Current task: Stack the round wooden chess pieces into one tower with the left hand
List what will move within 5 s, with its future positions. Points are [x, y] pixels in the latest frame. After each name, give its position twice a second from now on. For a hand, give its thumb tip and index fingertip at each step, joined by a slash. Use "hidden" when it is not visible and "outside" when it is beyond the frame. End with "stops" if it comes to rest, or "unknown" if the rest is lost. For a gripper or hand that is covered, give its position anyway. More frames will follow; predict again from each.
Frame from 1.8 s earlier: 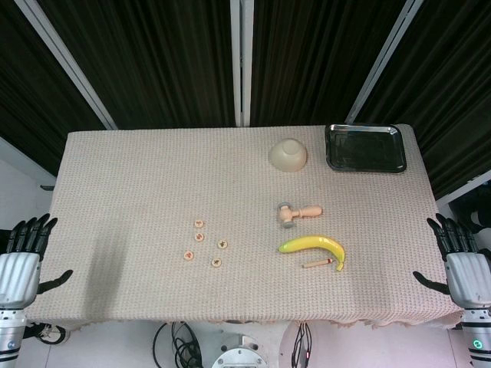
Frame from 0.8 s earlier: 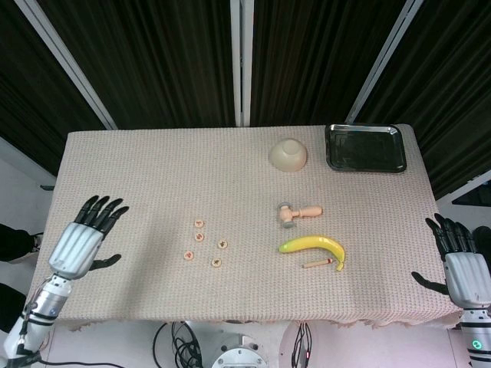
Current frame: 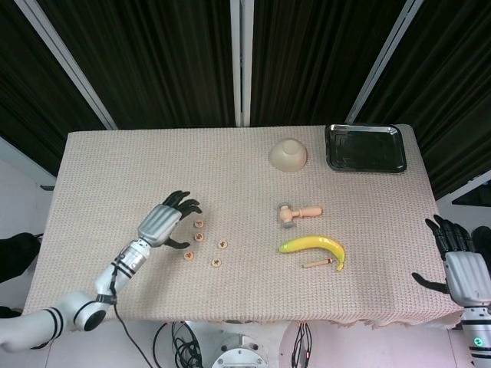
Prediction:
round wooden chess piece with red character: [199, 237] [199, 237] [199, 237] [199, 238] [200, 239] [199, 231] [198, 224] [198, 223] [198, 223] hidden hidden
left robot hand: [189, 245]/[202, 212] [191, 249]/[202, 225] [195, 248]/[203, 230] [195, 241]/[200, 232] [196, 243]/[202, 234] [195, 234]/[200, 225] [195, 228]/[199, 218] [195, 227]/[201, 214] [195, 230]/[204, 214] [209, 247]/[220, 232] [215, 252]/[225, 238]

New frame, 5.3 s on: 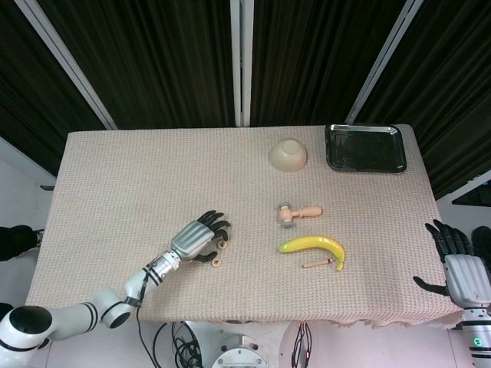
round wooden chess piece with black character: [222, 245] [220, 246] [216, 241] [206, 222] [199, 222] stops
left robot hand: [216, 253]/[226, 240] [218, 252]/[225, 241] [214, 247]/[219, 237] [204, 228]/[209, 217] [198, 228]/[201, 217] [196, 227]/[200, 216] [195, 228]/[200, 217] [194, 227]/[200, 215] [184, 233]/[191, 218] [171, 256]/[177, 238] [178, 266]/[184, 250]

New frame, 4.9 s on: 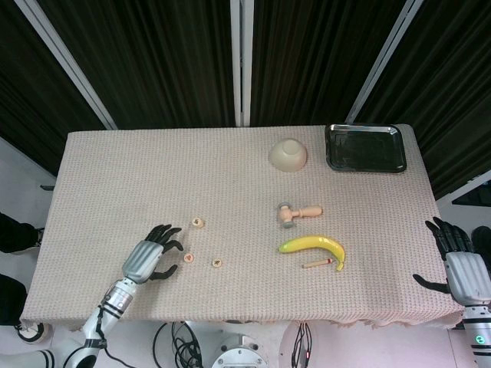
round wooden chess piece with red character: [188, 258] [188, 258] [188, 258] [188, 258] [189, 260] [187, 260] [181, 247] [184, 230] [193, 222] stops
left robot hand: [176, 266]/[183, 250] [183, 266]/[188, 251] [187, 267]/[192, 252] [187, 265]/[191, 253] [187, 265]/[190, 255] [184, 264]/[187, 254] [178, 252]/[181, 241] [182, 235]/[184, 224] [190, 228]/[192, 217] stops

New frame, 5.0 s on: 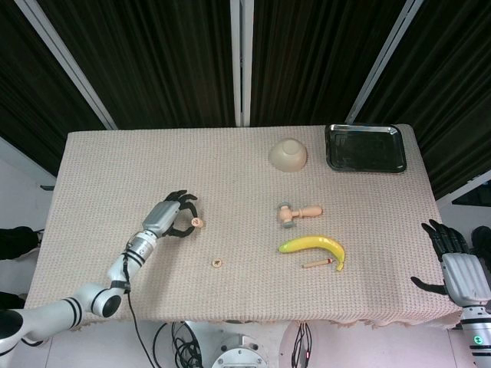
left robot hand: [193, 227]/[196, 216] [193, 226]/[196, 214] [194, 227]/[200, 210] [196, 227]/[203, 205] [196, 227]/[203, 205] [196, 225]/[202, 204] [204, 238]/[212, 216] [210, 274]/[222, 255] [211, 275]/[222, 258] [211, 272]/[219, 258] [212, 276]/[219, 262]

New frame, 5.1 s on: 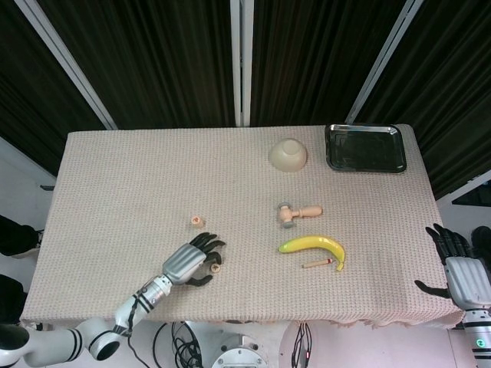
round wooden chess piece with black character: [215, 268] [214, 271] [206, 263] [184, 229] [187, 219] [194, 219] stops
left robot hand: [212, 277]/[219, 263] [212, 277]/[217, 266] [204, 269]/[209, 257] [183, 234]/[186, 223] [186, 225]/[188, 213] [193, 225]/[196, 214] [195, 225]/[198, 214] [193, 225]/[196, 214] [194, 225]/[196, 215] [194, 225]/[197, 214] [193, 225]/[197, 210]
right robot hand: [415, 281]/[427, 228] [416, 281]/[427, 228] [414, 282]/[425, 228] [408, 279]/[419, 225] [406, 279]/[417, 225] [408, 280]/[420, 226] [411, 279]/[425, 225] stops

